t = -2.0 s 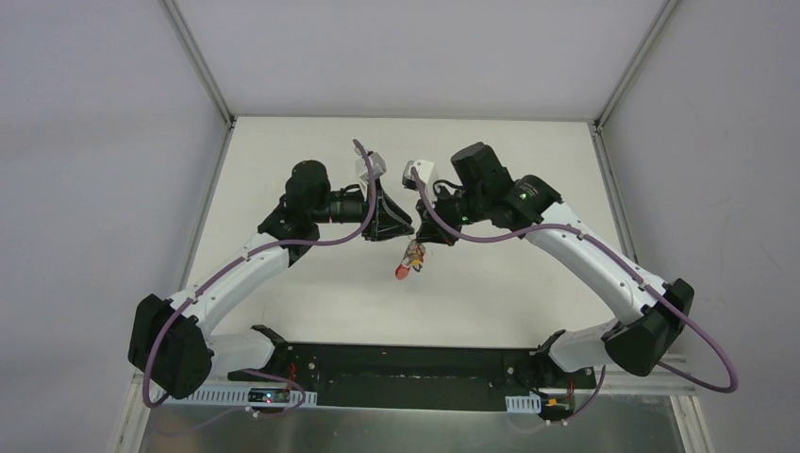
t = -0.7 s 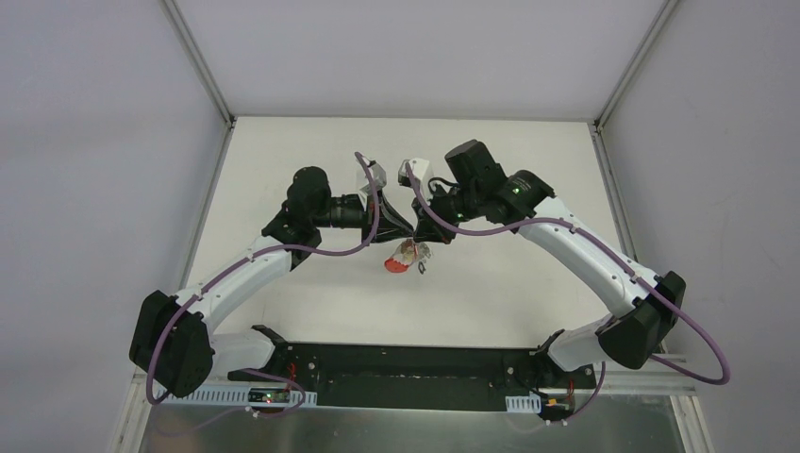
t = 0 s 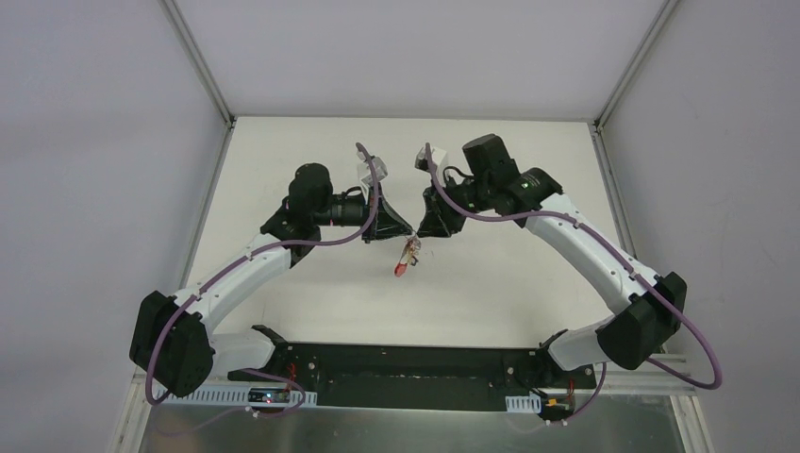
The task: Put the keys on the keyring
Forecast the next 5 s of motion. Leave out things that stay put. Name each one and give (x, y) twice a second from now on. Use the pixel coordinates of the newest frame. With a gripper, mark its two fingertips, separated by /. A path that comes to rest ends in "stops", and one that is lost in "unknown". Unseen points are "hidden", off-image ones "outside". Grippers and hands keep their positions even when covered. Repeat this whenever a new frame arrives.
key with black tag: (414, 258) (405, 260) (412, 257) (420, 256) (419, 258) (406, 259) (412, 261) (422, 258) (424, 257) (428, 268) (421, 268)
robot's right gripper: (418, 233)/(421, 228) (421, 234)/(424, 228) (420, 232)/(422, 227) (416, 238)/(420, 229) (423, 232)/(427, 223) (424, 230)/(426, 225) (420, 233)/(421, 229) (419, 232)/(419, 231) (421, 232)/(421, 232) (425, 243)/(425, 243) (420, 247)/(420, 247)

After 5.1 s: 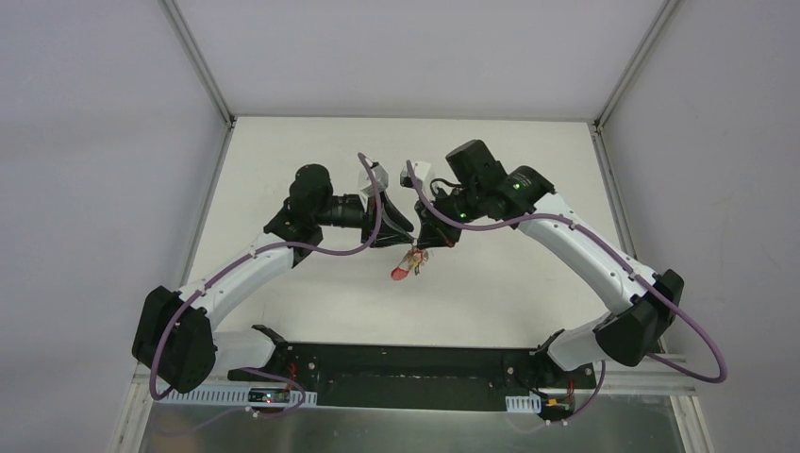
key with red tag: (421, 255) (421, 255) (420, 255) (418, 251) (418, 246) (420, 240) (420, 239) (420, 242) (419, 245) (418, 245) (424, 239)
key with yellow tag: (418, 260) (416, 259) (416, 259) (415, 255) (415, 251) (418, 245) (418, 244) (417, 247) (414, 252) (415, 251) (414, 244)
robot's left gripper: (414, 227)/(415, 237) (415, 231)/(415, 239) (416, 237)/(416, 238) (415, 237)/(415, 238) (415, 223)/(415, 224) stops
robot's right gripper: (419, 245)/(419, 245) (417, 245)/(417, 245) (417, 245)/(417, 245) (416, 247)/(418, 242) (425, 243)/(428, 236) (423, 242)/(426, 234) (431, 234)/(434, 226) (422, 240)/(425, 230) (418, 245)/(421, 234) (418, 242)/(419, 237) (422, 238)/(422, 238)

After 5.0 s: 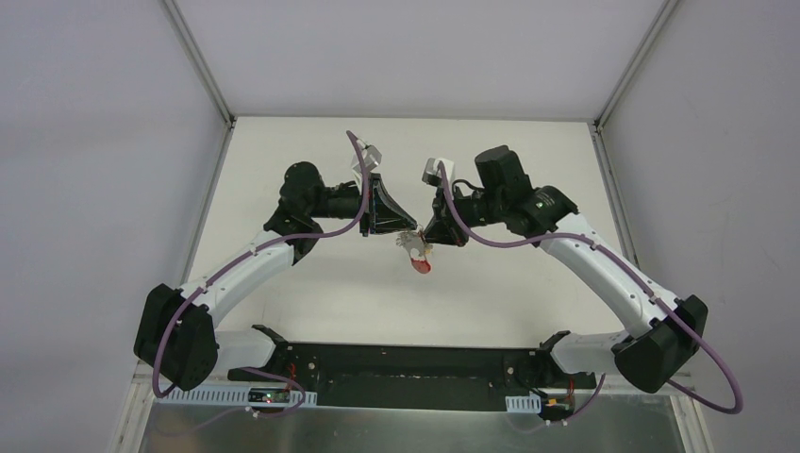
metal keyring plate with red handle: (415, 250) (413, 252) (411, 260) (411, 258) (413, 244) (417, 234) (421, 227) (422, 216) (421, 212) (406, 209) (371, 229)
key with red tag: (424, 239) (425, 239) (424, 240) (423, 238) (423, 230) (425, 218) (427, 209) (430, 202) (433, 199) (434, 199) (403, 216)
key with black tag: (416, 253) (412, 255) (416, 268) (418, 265) (417, 248) (419, 245) (424, 247) (427, 240) (425, 236) (415, 247) (374, 275)
key with yellow tag: (414, 244) (415, 248) (416, 255) (417, 253) (417, 239) (418, 228) (421, 221) (421, 210) (420, 204) (412, 201) (384, 219)
robot's left gripper: (417, 223)/(417, 223) (417, 224)/(417, 225) (415, 230)/(415, 231) (413, 230)/(413, 233) (404, 214)/(411, 240) (394, 209)/(408, 237) (403, 203)/(414, 231) (414, 206)/(418, 219) (420, 209)/(420, 211) (402, 215)/(403, 216) (366, 235)/(367, 236)
robot's right gripper: (422, 239)/(422, 238) (427, 236)/(427, 236) (426, 236)/(426, 236) (422, 236)/(422, 235) (425, 225)/(425, 225) (428, 208)/(428, 208) (426, 202)/(427, 202) (432, 195)/(432, 195) (436, 193)/(436, 193) (440, 199)/(442, 198) (446, 212)/(454, 208)

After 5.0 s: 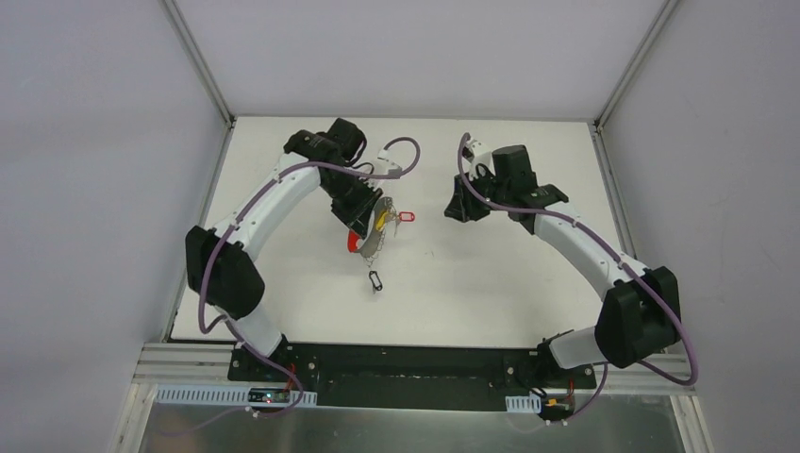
metal keyring plate with red handle: (370, 229) (390, 236) (402, 248) (392, 253) (369, 251) (359, 252) stops
key with red tag: (402, 216) (402, 221) hidden (404, 231) (395, 229) (389, 228) stops
key with black tag: (374, 275) (394, 273) (398, 275) (391, 282) (379, 284) stops
key with yellow tag: (384, 219) (398, 222) hidden (401, 228) (390, 227) (381, 226) stops
robot's left gripper: (366, 235)/(367, 236) (383, 240)/(384, 241) (419, 249)/(420, 249) (385, 255)/(386, 254) (364, 253)/(366, 252) (351, 257)/(355, 255) (330, 250)/(349, 248) (301, 224)/(330, 235) (284, 203)/(319, 214) (263, 200)/(304, 212) (249, 196)/(293, 199)
robot's right gripper: (446, 212)/(453, 209) (475, 197)/(489, 193) (484, 194)/(499, 192) (484, 196)/(499, 194) (483, 196)/(499, 194) (481, 198)/(497, 196) (481, 198)/(498, 196) (478, 197)/(506, 194) (481, 186)/(512, 184) (484, 180)/(515, 179) (483, 176)/(514, 174)

